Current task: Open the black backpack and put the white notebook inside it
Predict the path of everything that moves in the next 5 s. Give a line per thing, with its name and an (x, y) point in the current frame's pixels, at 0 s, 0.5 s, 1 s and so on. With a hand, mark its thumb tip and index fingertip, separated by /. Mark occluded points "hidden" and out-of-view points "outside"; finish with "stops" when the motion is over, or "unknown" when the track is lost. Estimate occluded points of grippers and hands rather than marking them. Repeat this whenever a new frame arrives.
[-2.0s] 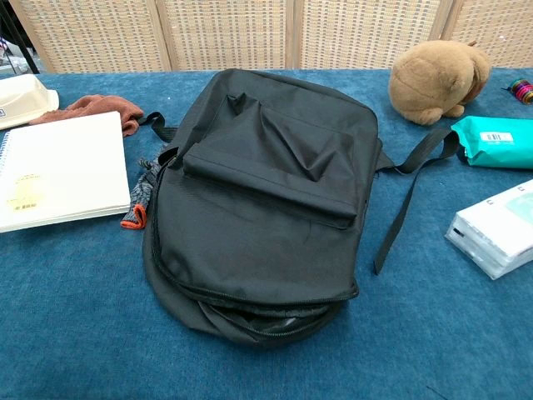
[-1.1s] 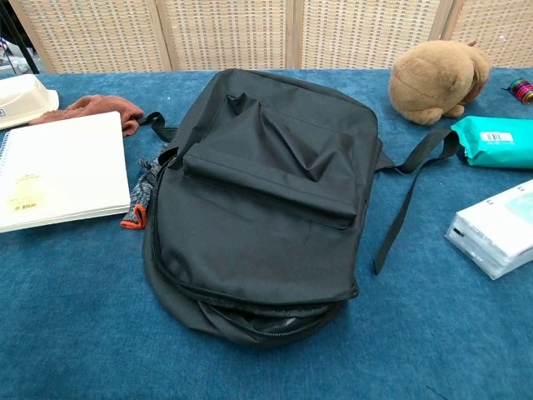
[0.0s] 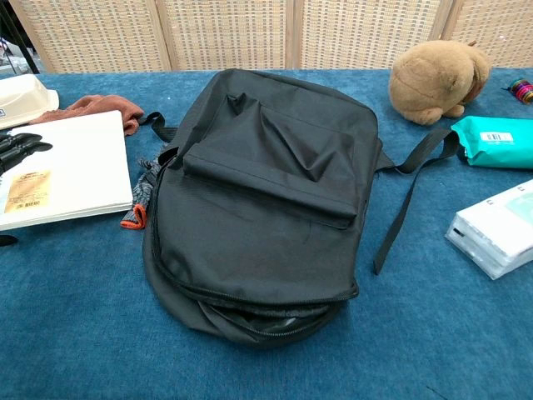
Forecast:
white spiral notebook: (62, 168) (64, 157) (59, 140) (58, 114) (56, 97) (51, 94) (48, 96) (47, 97) (47, 97) (68, 89) (84, 74)
left robot hand: (17, 240)/(52, 147) (14, 208)/(34, 155) outside outside outside outside outside outside outside outside outside
right robot hand: outside outside outside (525, 272)/(431, 188) (449, 288)/(362, 210) (352, 309)/(276, 237) (323, 319)/(257, 252) (306, 279)/(278, 248) (301, 202)/(287, 190) (317, 143)/(314, 129) (334, 117)/(332, 104)

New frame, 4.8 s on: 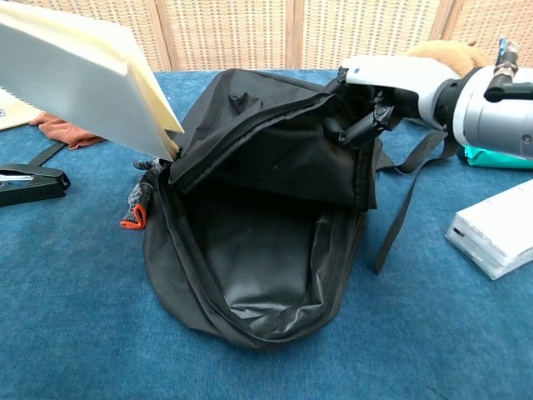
white spiral notebook: (82, 79) (87, 67) (111, 72) (142, 90) (202, 156) (227, 213) (218, 238) (208, 257) (205, 272) (226, 269) (248, 243)
left robot hand: outside outside outside outside (80, 148)/(72, 120) (140, 256)/(136, 233) (108, 298)/(110, 269) (79, 332)/(87, 298) (75, 318)/(83, 285) (120, 300)/(130, 272) (172, 275)/(183, 254)
right robot hand: (327, 124)/(326, 110) (344, 107)/(342, 95) (350, 104)/(348, 91) (355, 100)/(353, 87) (357, 94)/(357, 81) (355, 90)/(354, 78) (357, 92)/(356, 79) (356, 93)/(355, 81) (358, 88)/(357, 76) (351, 86)/(350, 73) (344, 89)/(343, 75)

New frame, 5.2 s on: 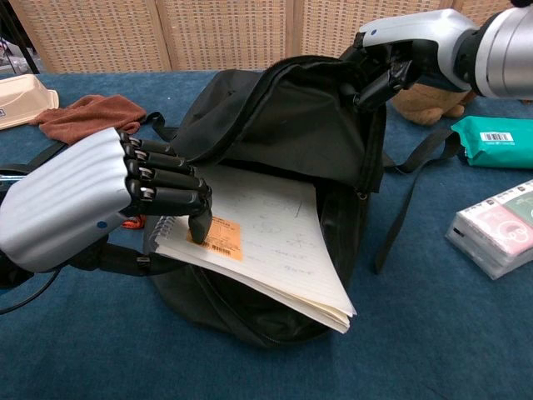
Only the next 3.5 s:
white spiral notebook: (254, 230) (269, 217) (274, 204) (275, 185) (273, 180) (271, 184) stops
left robot hand: (188, 260)/(198, 242) (213, 259)/(224, 244) (224, 247)/(233, 232) (224, 224)/(233, 208) (217, 223)/(229, 196) (194, 232)/(207, 163) (142, 229)/(129, 173) outside
right robot hand: (343, 89)/(342, 76) (345, 86)/(344, 72) (347, 84)/(345, 71) (344, 102)/(341, 88) (344, 108)/(342, 94) (357, 100)/(355, 86) (374, 105)/(370, 91) (376, 154)/(366, 138)

